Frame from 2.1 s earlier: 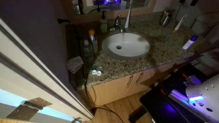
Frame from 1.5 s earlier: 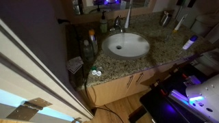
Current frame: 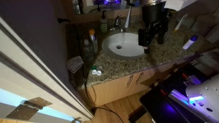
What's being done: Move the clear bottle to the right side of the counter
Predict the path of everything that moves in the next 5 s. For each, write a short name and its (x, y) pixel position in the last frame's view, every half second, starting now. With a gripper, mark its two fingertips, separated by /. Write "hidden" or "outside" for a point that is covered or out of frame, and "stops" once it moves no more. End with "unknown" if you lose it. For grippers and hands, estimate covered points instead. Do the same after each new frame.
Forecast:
black robot gripper: (147, 53)/(160, 44) (123, 54)/(141, 49) (109, 50)/(129, 49) (89, 34)/(110, 40) (83, 33)/(104, 41) (82, 38)/(100, 45) (80, 43)/(96, 50) (81, 46)/(96, 53) (82, 48)/(96, 55) (81, 49)/(95, 55) (81, 49)/(94, 55)

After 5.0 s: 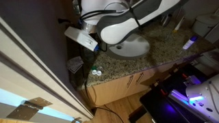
clear plastic bottle: (89, 52) (88, 52) (88, 51) (91, 51) (106, 40) (123, 26) (137, 21) (149, 18) (163, 16) (178, 14) (189, 10)
black robot gripper: (81, 49)/(94, 55) (83, 50)/(93, 54) (83, 49)/(93, 53) (85, 47)/(96, 50) (99, 34)/(111, 36) (117, 19)/(130, 22) (132, 13)/(144, 17) (146, 10)/(157, 15) (162, 9)/(171, 13) (178, 8)/(185, 12) (189, 3)/(196, 8)

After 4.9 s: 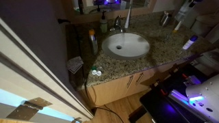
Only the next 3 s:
clear plastic bottle: (184, 11) (203, 8) (207, 12) (202, 18) (198, 22) (195, 25) (191, 27)
black robot gripper: (183, 4)/(191, 8) (203, 2)/(209, 7) (208, 6)/(213, 11) (202, 14)/(207, 18) (198, 18)/(203, 22) (194, 20)/(199, 24) (191, 23)/(196, 27)

